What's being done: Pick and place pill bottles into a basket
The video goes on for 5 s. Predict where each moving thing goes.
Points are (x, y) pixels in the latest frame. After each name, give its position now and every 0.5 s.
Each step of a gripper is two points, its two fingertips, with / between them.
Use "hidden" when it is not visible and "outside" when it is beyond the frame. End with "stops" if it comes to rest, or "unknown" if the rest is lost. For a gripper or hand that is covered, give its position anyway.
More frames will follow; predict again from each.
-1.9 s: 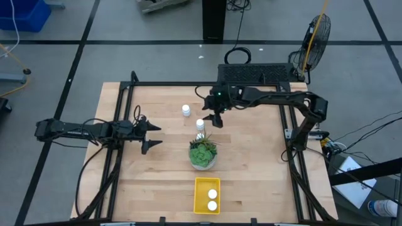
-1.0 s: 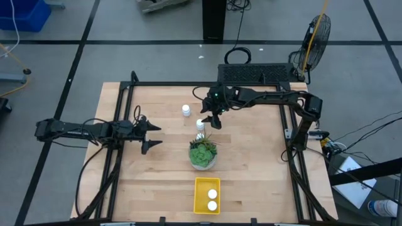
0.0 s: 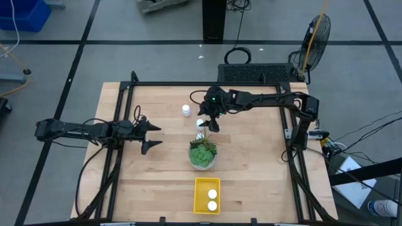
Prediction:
white pill bottle: (200, 125) (200, 125) (200, 125) (200, 125) (200, 125) (200, 125) (200, 125) (200, 124) (202, 116) (212, 120) (211, 163)
robot's right gripper: (199, 124)/(197, 114) (199, 126)/(197, 117) (198, 124)/(198, 114) (199, 124)/(198, 115) (199, 124)/(198, 115) (198, 127)/(197, 117) (198, 126)/(197, 118) (198, 125)/(197, 119) (199, 117)/(199, 110) (214, 122)/(213, 114) (213, 167)/(210, 159)

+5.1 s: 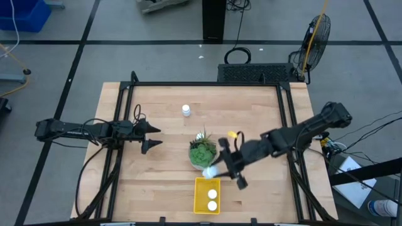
white pill bottle: (210, 172) (205, 194) (207, 191) (208, 182) (209, 183) (210, 185) (210, 187) (211, 186) (212, 184) stops
robot's right gripper: (213, 175)/(210, 166) (206, 198)/(203, 190) (207, 195)/(204, 187) (208, 186)/(205, 179) (209, 187)/(206, 179) (209, 188)/(206, 181) (211, 191)/(208, 184) (210, 190)/(207, 183) (212, 187)/(209, 180) stops

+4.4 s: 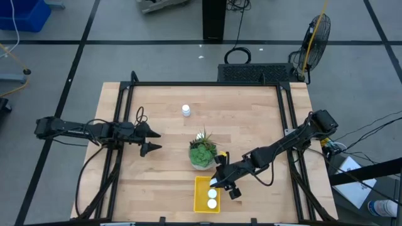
robot's right gripper: (214, 186)/(211, 180) (213, 186)/(210, 179) (212, 187)/(210, 180) (212, 187)/(210, 180) (213, 188)/(211, 181) (213, 190)/(211, 181) (212, 183)/(210, 173) (218, 149)/(220, 139) (235, 140)/(237, 130) (245, 141)/(246, 134) (246, 142)/(247, 136)

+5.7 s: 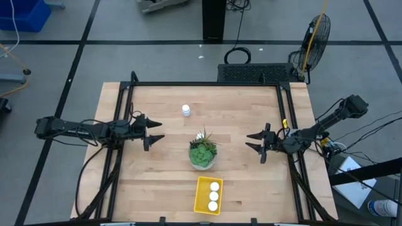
robot's left gripper: (163, 124)/(165, 135) (163, 125)/(165, 137) (163, 126)/(165, 137) (164, 124)/(165, 136) (160, 105)/(165, 119) (176, 85)/(186, 95) (177, 90)/(187, 99) (175, 91)/(183, 101) (180, 96)/(187, 106) stops
robot's right gripper: (246, 142)/(247, 136) (246, 142)/(247, 136) (258, 132)/(259, 125) (261, 129)/(262, 122) stops

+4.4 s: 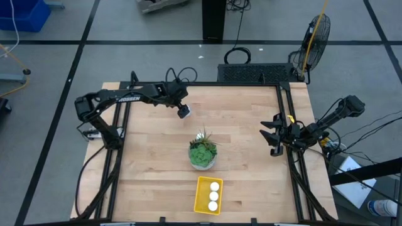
white pill bottle: (186, 110) (186, 110) (186, 110) (186, 110) (186, 110) (186, 110) (185, 111) (184, 113) (186, 121) (189, 145) (193, 181)
robot's left gripper: (180, 98)/(187, 107) (181, 100)/(188, 109) (180, 100)/(186, 110) (184, 102)/(190, 111) (184, 103)/(190, 113) (184, 103)/(190, 113) (185, 105)/(189, 111) (183, 111)/(186, 116) (183, 114)/(185, 120) (186, 135)/(188, 142) (193, 174)/(194, 183)

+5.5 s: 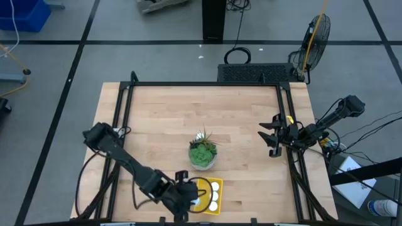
robot's left gripper: (196, 194)/(196, 202) (200, 197)/(200, 205) (201, 197)/(201, 205) (201, 196)/(201, 204) (200, 197)/(200, 205) (200, 200)/(200, 210) (201, 199)/(200, 210) (207, 174)/(207, 184) (213, 113)/(214, 124) (209, 95)/(209, 102) (205, 109)/(205, 115)

